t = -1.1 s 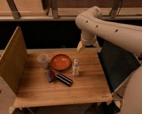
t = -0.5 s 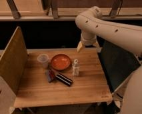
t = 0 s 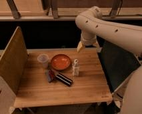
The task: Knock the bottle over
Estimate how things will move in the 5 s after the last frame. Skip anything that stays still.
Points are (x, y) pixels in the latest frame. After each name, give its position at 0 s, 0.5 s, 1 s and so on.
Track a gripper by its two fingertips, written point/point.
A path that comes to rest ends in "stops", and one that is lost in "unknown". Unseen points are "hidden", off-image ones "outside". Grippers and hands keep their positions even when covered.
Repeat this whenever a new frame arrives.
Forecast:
small clear plastic bottle: (76, 68) (76, 68) (76, 68) (76, 68) (76, 68) (76, 68) (76, 68) (75, 67) (78, 63) (82, 59) (81, 59)
robot's right gripper: (80, 52)/(96, 48) (80, 52)/(95, 48) (81, 52)/(94, 49) (84, 58)/(87, 57) (83, 61)/(84, 61) (79, 67)/(80, 67) (77, 76)/(78, 76) (75, 73)/(76, 72) (72, 63)/(73, 63) (70, 64)/(75, 61) (70, 62)/(83, 59)

